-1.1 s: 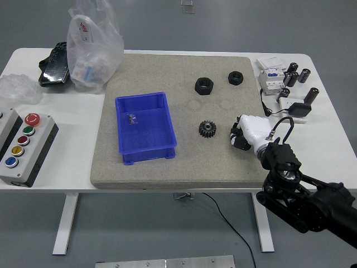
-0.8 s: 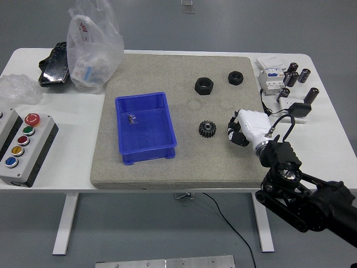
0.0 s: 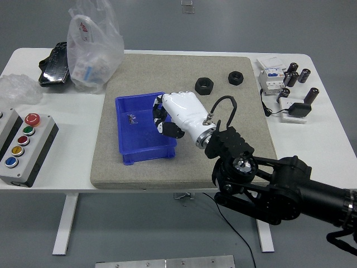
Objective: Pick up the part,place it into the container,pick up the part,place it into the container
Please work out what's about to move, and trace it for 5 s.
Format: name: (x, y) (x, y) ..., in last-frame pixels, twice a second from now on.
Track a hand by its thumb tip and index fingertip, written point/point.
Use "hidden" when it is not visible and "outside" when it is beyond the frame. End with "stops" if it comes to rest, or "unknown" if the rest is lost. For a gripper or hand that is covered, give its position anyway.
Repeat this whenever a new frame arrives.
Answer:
black toothed gear: hidden hidden (208, 129) (208, 129) (208, 129) (206, 126) (192, 116) (151, 118) (145, 116) (144, 110) (144, 110)
small dark part: (158, 119) (152, 122) (168, 145) (168, 145) (168, 145) (168, 145) (168, 145) (168, 145) hidden (167, 145) (167, 145)
white five-fingered robot hand: (157, 122)/(156, 115) (150, 126)/(145, 112) (169, 107)/(167, 98) (200, 124)/(207, 103) (192, 137)/(207, 109) (200, 134)/(207, 118) (188, 124)/(192, 107) (149, 128)/(150, 107) (157, 126)/(154, 96) (186, 93)/(184, 72) (240, 90)/(240, 75)

